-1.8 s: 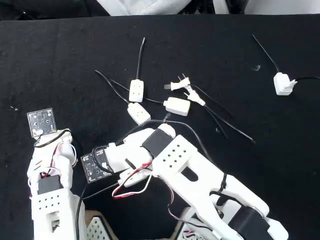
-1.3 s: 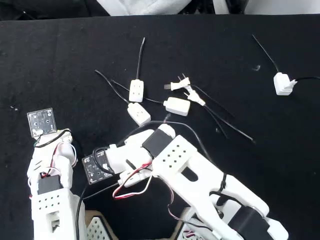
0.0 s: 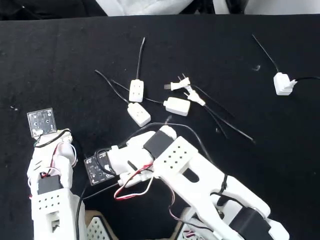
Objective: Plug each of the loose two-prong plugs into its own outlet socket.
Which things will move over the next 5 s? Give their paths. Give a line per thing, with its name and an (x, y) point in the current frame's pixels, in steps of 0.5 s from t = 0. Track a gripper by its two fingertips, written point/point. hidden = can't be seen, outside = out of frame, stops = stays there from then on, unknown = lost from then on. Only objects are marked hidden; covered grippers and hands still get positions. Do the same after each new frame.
white outlet socket with black cord: (134, 176) (134, 177) (134, 177) (134, 178) (134, 177) (134, 176) (134, 176) (132, 177) (130, 179) (129, 181) (128, 181)
white two-prong plug with black cord: (150, 172) (150, 173) (150, 173) (150, 174) (151, 173) (151, 172) (151, 172) (149, 173) (146, 174) (143, 175) (147, 174)
left gripper: (61, 163)/(70, 161) (60, 163)/(69, 161) (59, 164)/(68, 162) (58, 164)/(67, 162) (58, 164)/(67, 162) (58, 164)/(67, 162) (58, 164)/(67, 162) (58, 164)/(67, 162) (58, 164)/(67, 162) (58, 164)/(67, 162) (66, 168)/(76, 167)
right gripper: (150, 176)/(146, 169) (149, 177)/(146, 170) (149, 178)/(146, 170) (149, 178)/(146, 170) (150, 177)/(148, 170) (151, 176)/(149, 169) (151, 176)/(149, 169) (149, 177)/(147, 169) (146, 178)/(144, 170) (143, 179)/(141, 172) (147, 178)/(144, 171)

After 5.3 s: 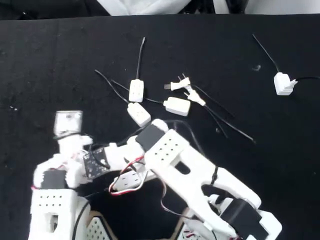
white outlet socket with black cord: (128, 181) (128, 181) (128, 181) (128, 181) (129, 180) (134, 178) (139, 175) hidden hidden hidden (146, 152)
left gripper: (70, 170)/(82, 170) (80, 172)/(93, 174) (91, 174)/(104, 177) (100, 179)/(113, 186) (108, 180)/(119, 190) (114, 176)/(124, 186) (117, 174)/(127, 183) (122, 180)/(130, 188) (125, 180)/(132, 188) (123, 171)/(131, 179) (121, 163)/(131, 170)
right gripper: (150, 178)/(146, 170) (171, 174)/(170, 166) (192, 170)/(194, 162) (195, 168)/(197, 161) (194, 167)/(197, 160) (196, 167)/(199, 159) (198, 166)/(202, 158) stops

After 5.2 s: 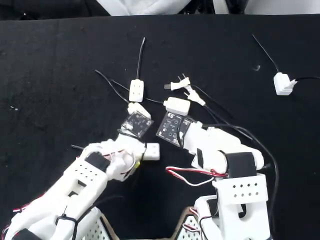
white outlet socket with black cord: (146, 152) (146, 152) (146, 152) (146, 152) (146, 152) (146, 152) (146, 152) (144, 152) (140, 153) (135, 154) (136, 157)
left gripper: (120, 159)/(130, 166) (101, 152)/(113, 156) (73, 151)/(86, 150) (68, 154)/(81, 149) (69, 154)/(82, 149) (69, 154)/(82, 149) (69, 154)/(82, 149) (75, 155)/(88, 152) (84, 157)/(97, 157) (94, 159)/(106, 161) (110, 163)/(123, 167)
right gripper: (198, 166)/(202, 158) (188, 164)/(190, 157) (175, 161)/(175, 153) (162, 153)/(161, 146) (158, 149)/(157, 141) (162, 146)/(161, 139) (166, 144)/(166, 137) (165, 146)/(165, 138) (161, 149)/(160, 142) (157, 153)/(155, 145) (157, 153)/(155, 145)

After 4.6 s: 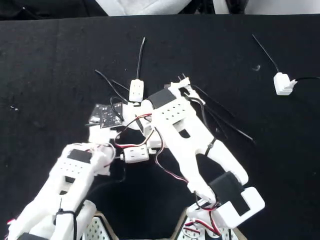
left gripper: (97, 160)/(110, 163) (111, 162)/(124, 166) (112, 160)/(125, 164) (109, 160)/(123, 163) (106, 160)/(119, 163) (106, 162)/(120, 165) (115, 166)/(127, 170) (117, 160)/(130, 162) (117, 160)/(130, 162) (117, 160)/(130, 162) (101, 162)/(113, 163)

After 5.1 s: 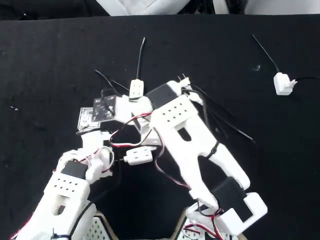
white two-prong plug with black cord: (157, 146) (151, 149) (150, 150) (150, 150) (151, 150) (151, 151) (151, 151) (157, 152) (164, 154) (169, 155) (169, 155)
right gripper: (156, 150)/(155, 143) (151, 153)/(150, 145) (150, 154)/(149, 146) (150, 154)/(149, 146) (150, 154)/(149, 146) (150, 154)/(149, 147) (150, 155)/(150, 147) (157, 156)/(156, 148) (163, 157)/(162, 150) (168, 159)/(168, 151) (168, 159)/(168, 151)

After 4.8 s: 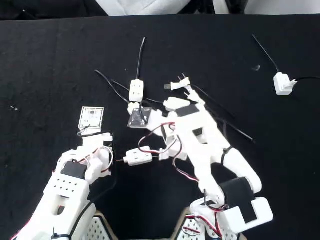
white two-prong plug with black cord: (169, 155) (169, 155) (169, 155) (169, 155) (170, 150) (172, 136) (171, 133) (171, 131) (171, 128) (170, 127) hidden
left gripper: (96, 161)/(108, 163) (96, 161)/(108, 163) (96, 161)/(108, 163) (96, 161)/(108, 163) (96, 161)/(108, 163) (94, 161)/(106, 162) (94, 158)/(106, 159) (93, 156)/(106, 157) (94, 156)/(106, 157) (94, 156)/(106, 157) (78, 149)/(91, 147)
right gripper: (168, 159)/(168, 151) (168, 159)/(168, 151) (168, 160)/(168, 152) (167, 159)/(168, 151) (169, 154)/(169, 146) (170, 139)/(173, 131) (170, 137)/(172, 129) (169, 135)/(171, 127) (169, 131)/(171, 124) (169, 130)/(171, 122) (163, 163)/(167, 157)

